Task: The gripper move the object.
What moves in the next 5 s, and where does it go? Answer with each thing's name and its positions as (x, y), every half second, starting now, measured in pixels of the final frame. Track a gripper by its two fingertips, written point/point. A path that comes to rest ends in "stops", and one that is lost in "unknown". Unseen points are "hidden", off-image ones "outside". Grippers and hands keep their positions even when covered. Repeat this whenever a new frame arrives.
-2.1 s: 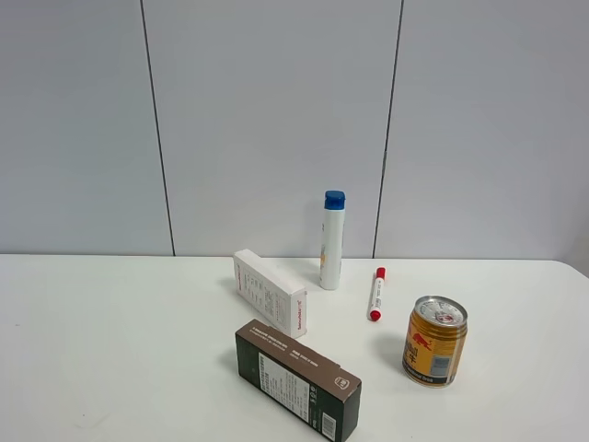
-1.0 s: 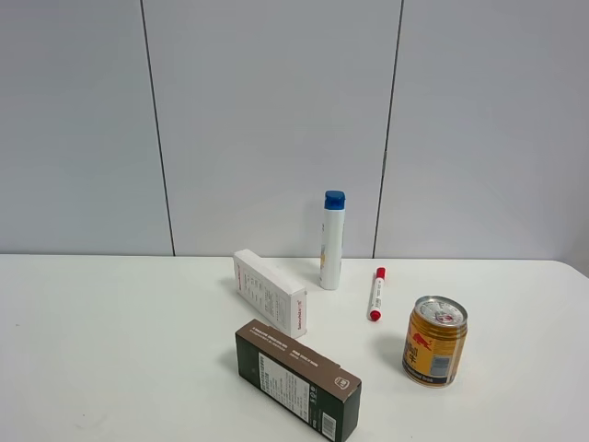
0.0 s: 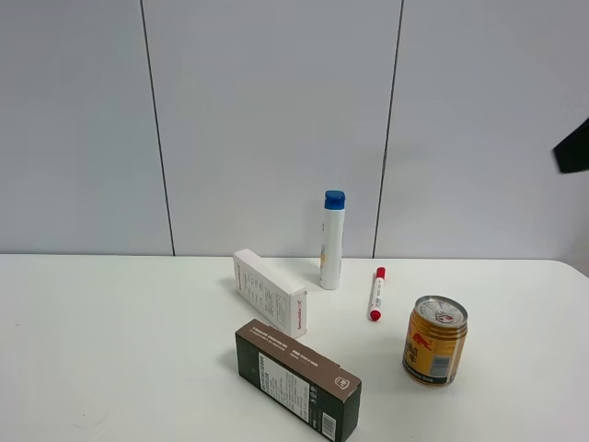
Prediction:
gold Red Bull can: (434, 341) (434, 341) (434, 341) (434, 341) (433, 341) (426, 346) (429, 297) (379, 183) (267, 164) (176, 259) (186, 293)
black robot gripper: (560, 170)/(587, 166) (492, 251)/(531, 246) (431, 324)/(480, 317) (414, 348)/(465, 339) (407, 349)/(460, 339) (403, 359)/(450, 347) (404, 309)/(453, 296) (350, 190)/(405, 178) (240, 173)/(292, 159) (155, 278)/(196, 259) (166, 311)/(206, 292)

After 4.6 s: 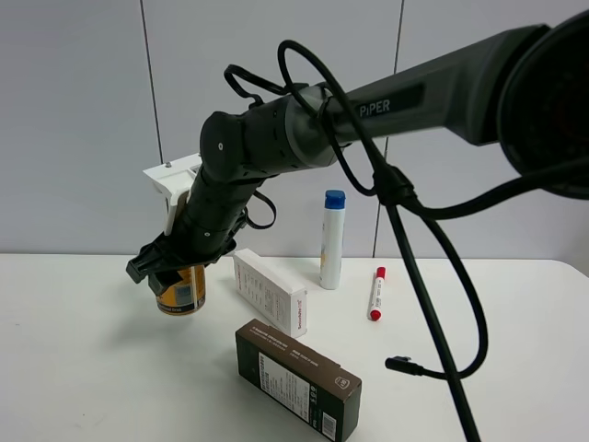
gold Red Bull can: (179, 275) (188, 300) (190, 305) stops
black robot gripper: (157, 294)/(199, 275) (170, 318)/(209, 298) (165, 280)/(213, 260) (155, 226)/(216, 206) (146, 171)/(218, 152) (146, 55)/(232, 50) outside outside outside outside outside

